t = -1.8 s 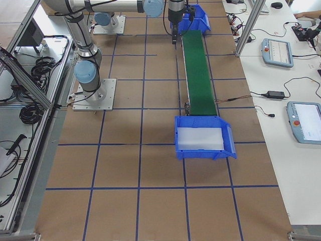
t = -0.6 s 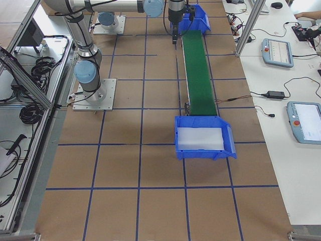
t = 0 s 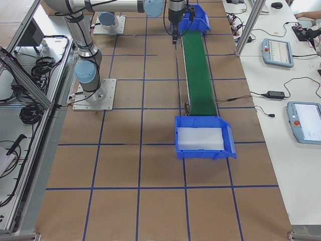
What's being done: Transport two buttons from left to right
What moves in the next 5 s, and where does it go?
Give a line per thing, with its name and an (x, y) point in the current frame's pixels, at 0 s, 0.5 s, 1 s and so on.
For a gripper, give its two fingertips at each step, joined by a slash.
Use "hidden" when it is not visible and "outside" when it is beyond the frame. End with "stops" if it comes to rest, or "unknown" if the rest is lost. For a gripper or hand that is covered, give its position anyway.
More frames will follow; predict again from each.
robot's left gripper: outside/(185, 1) (181, 5)/(183, 11) (179, 9)/(181, 14) (180, 11)/(182, 16) (180, 12)/(182, 18) (181, 14)/(182, 18) (182, 14)/(182, 17) (179, 1)/(180, 4) outside (189, 8)/(190, 11) (191, 19)/(192, 22)

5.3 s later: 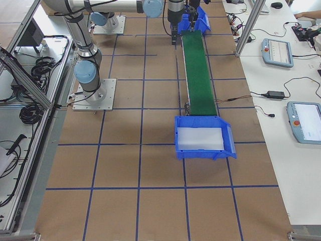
yellow push button: hidden hidden hidden hidden (196, 43) (196, 45) (196, 46) (196, 47) (197, 48) stops
robot's left gripper: (191, 22)/(193, 25) (193, 26)/(195, 28) (194, 27)/(196, 29) (194, 26)/(196, 29) (194, 21)/(197, 27) (192, 9)/(194, 14) outside outside stops

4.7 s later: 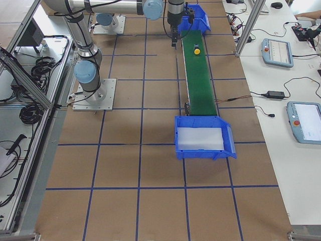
yellow push button: (197, 50) (197, 51) (197, 51) (197, 52) (197, 54) (198, 55) (198, 56) (198, 58) (198, 59) stops
robot's left gripper: outside outside outside outside outside outside outside (195, 4)/(195, 10) (194, 7)/(194, 14) (193, 9)/(194, 15) (192, 11)/(193, 17)

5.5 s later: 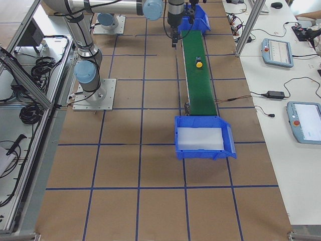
yellow push button: (199, 62) (199, 64) (199, 65) (199, 67) (200, 68) (200, 69) (200, 71) (200, 72) (201, 74) (201, 76) (201, 77)
robot's left gripper: (191, 13)/(191, 19) (193, 14)/(193, 17) outside/(192, 1) outside (194, 17)/(195, 20) (193, 22)/(194, 25) (194, 22)/(196, 27) (195, 16)/(197, 22) outside/(191, 3) outside outside
robot's right gripper: (172, 37)/(174, 47) (172, 37)/(174, 47) (173, 37)/(174, 47) (173, 37)/(174, 47) (172, 37)/(174, 47) (177, 41)/(181, 51) (192, 45)/(200, 55) (198, 61)/(208, 70) (194, 71)/(208, 79) (196, 77)/(210, 81) (196, 81)/(211, 83)

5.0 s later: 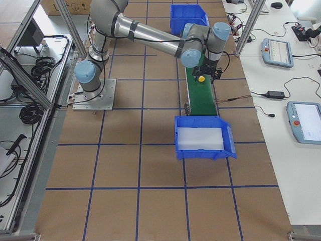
yellow push button: (201, 77) hidden hidden hidden (203, 85) (203, 86) (203, 87) (203, 89) (204, 90) (204, 92) (206, 92)
robot's right gripper: (196, 81)/(211, 83) (197, 82)/(212, 84) (201, 87)/(216, 85) (201, 88)/(215, 85) (200, 89)/(213, 87) (200, 90)/(214, 89) (200, 92)/(214, 91) (199, 92)/(213, 91) (197, 93)/(211, 92) stops

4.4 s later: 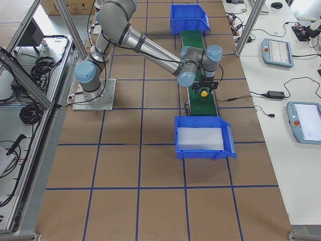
yellow push button: (204, 92) (206, 92) (208, 92) (210, 92) (206, 114) (202, 137) (198, 139) (193, 140) stops
robot's right gripper: (196, 93)/(209, 92) (196, 93)/(209, 92) (201, 94)/(207, 93) (209, 92)/(214, 91) (210, 117)/(216, 116) (199, 135)/(205, 135) (189, 139)/(194, 139) (188, 138)/(199, 137) (193, 121)/(210, 119) (198, 94)/(213, 92) (198, 88)/(212, 86)

